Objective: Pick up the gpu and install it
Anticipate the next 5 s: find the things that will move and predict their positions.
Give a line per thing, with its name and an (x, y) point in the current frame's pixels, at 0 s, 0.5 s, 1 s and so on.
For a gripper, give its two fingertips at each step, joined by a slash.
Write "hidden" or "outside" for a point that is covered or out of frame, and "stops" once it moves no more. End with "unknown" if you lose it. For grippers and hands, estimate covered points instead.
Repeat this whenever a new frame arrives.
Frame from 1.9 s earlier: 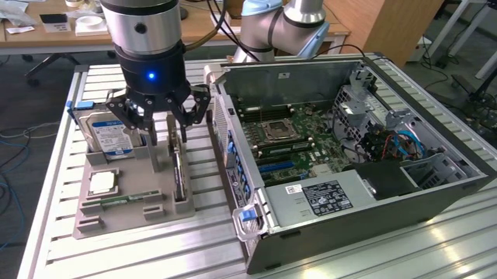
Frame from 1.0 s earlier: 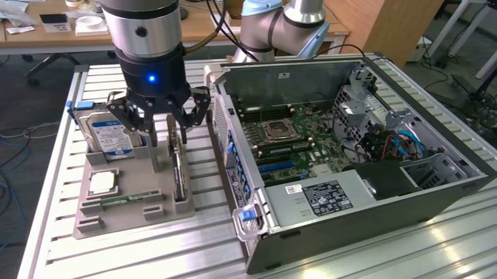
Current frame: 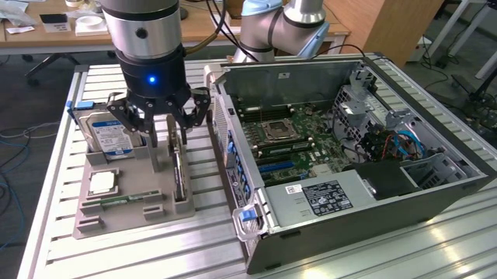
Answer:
black two-finger gripper: (155, 146)/(185, 143) (155, 148)/(185, 145) (155, 149)/(185, 146) (155, 150)/(185, 147) (155, 151)/(185, 148) (156, 152)/(185, 149) (156, 153)/(186, 150) (157, 155)/(186, 152) stops

